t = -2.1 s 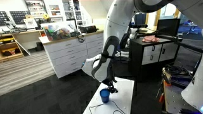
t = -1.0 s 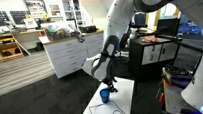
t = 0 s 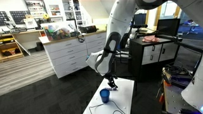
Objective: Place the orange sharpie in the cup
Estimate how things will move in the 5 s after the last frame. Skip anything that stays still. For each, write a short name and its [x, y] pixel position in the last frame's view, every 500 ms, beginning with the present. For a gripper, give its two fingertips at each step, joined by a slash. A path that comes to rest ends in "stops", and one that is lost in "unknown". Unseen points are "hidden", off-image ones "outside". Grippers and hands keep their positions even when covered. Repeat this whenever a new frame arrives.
gripper: [117, 79]/[117, 87] [117, 79]/[117, 87] [115, 77]/[114, 84] [114, 79]/[113, 87] [115, 82]/[115, 90] [114, 82]/[114, 91] [113, 84]/[114, 93] [114, 85]/[114, 93] [114, 88]/[114, 92] [114, 89]/[114, 91] [114, 89]/[114, 90]

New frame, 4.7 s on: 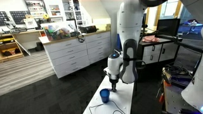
purple marker: [111, 90] [112, 88] [113, 86] [114, 82] [114, 78] [113, 77] [111, 77] [110, 77] [108, 78] [106, 81] [106, 82]
gripper: [114, 89]/[114, 91] [115, 88]/[115, 89] [117, 85]/[117, 86] [118, 79]/[118, 81] [118, 75]/[119, 77] [118, 72]/[118, 73] [116, 71]/[116, 72] [114, 72]/[114, 73] [112, 72]/[112, 73] [109, 76]/[109, 77] [109, 77]/[109, 78]

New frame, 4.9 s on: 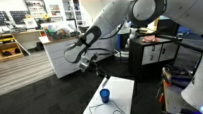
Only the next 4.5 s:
purple marker: [106, 82] [107, 84] [109, 86] [109, 87] [109, 86] [109, 86] [108, 86] [108, 87] [108, 87] [108, 92]
gripper: [109, 77]/[109, 78] [111, 79]/[111, 80] [113, 81]/[113, 82] [113, 81]/[113, 82] [112, 81]/[113, 82] [112, 81]/[112, 82] [110, 81]/[110, 82] [110, 82]/[110, 83] stops

